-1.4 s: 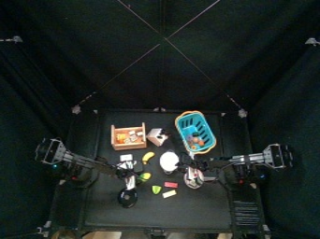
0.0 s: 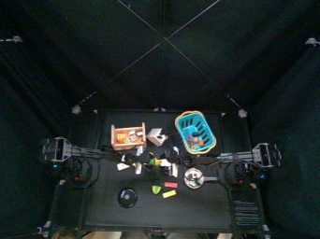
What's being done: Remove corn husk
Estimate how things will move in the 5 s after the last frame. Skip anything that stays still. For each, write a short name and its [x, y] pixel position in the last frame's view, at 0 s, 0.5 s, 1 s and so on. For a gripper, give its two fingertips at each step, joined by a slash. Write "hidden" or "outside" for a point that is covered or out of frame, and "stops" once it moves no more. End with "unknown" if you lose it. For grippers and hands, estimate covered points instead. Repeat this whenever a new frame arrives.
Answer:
robot's right gripper: [157, 168]/[158, 158] [153, 164]/[156, 153] [153, 168]/[156, 157] [153, 168]/[156, 158] [154, 168]/[157, 158] [155, 168]/[157, 159] [154, 167]/[156, 159] [153, 168]/[155, 160] [152, 167]/[155, 159] [153, 166]/[155, 158] [152, 164]/[154, 157]

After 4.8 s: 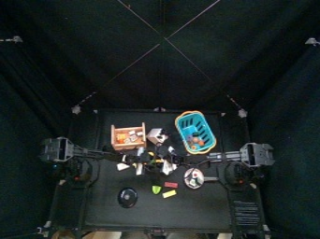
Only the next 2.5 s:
green toy corn husk: [154, 162] [154, 161] [154, 160] [154, 160] [155, 157] [156, 152]
robot's right gripper: [152, 165]/[154, 157] [153, 162]/[154, 159] [154, 158]/[154, 158] [155, 156]/[155, 156] [155, 155]/[155, 155] [157, 153]/[157, 153]

